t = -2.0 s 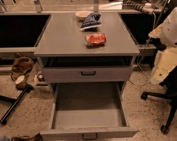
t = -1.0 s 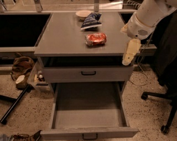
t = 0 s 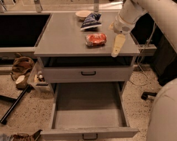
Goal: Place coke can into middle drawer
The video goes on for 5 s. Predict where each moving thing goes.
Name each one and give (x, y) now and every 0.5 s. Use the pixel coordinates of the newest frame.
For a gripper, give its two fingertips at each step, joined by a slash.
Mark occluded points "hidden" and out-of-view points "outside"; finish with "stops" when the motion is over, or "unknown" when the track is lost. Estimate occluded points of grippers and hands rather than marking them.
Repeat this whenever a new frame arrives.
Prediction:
red coke can: (96, 40) (96, 40) (96, 40) (96, 40) (96, 40) (95, 39) (96, 37) (98, 34) (106, 22) (109, 15) (110, 13)
robot gripper: (114, 56)/(109, 28) (107, 52)/(101, 25) (100, 48)/(92, 23) (98, 49)/(92, 25) (98, 50)/(92, 26) (95, 46)/(91, 31) (94, 43)/(91, 32) (95, 40)/(93, 28) (101, 29)/(102, 15) (102, 24)/(105, 6) (101, 22)/(106, 3)

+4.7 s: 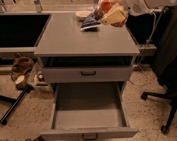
red coke can: (110, 13) (109, 17) (107, 28) (102, 56) (92, 79) (91, 88) (90, 97) (88, 108) (88, 108) (87, 104) (86, 104)
robot gripper: (102, 22)/(106, 3) (101, 25)/(106, 6) (99, 37)/(106, 17) (94, 63)/(101, 45) (85, 85)/(91, 70) (84, 93)/(90, 79) (84, 101)/(90, 88) (82, 111)/(88, 101) (82, 110)/(89, 100) (81, 106)/(87, 97) (80, 106)/(86, 98)

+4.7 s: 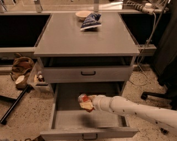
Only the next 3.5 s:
red coke can: (86, 103) (85, 104) (85, 105) (85, 106) (85, 109) stops
robot gripper: (80, 105)/(87, 97) (80, 106)/(86, 98) (80, 107)/(86, 99) (80, 108)/(86, 101) (79, 110)/(85, 103) (80, 110)/(86, 103) stops

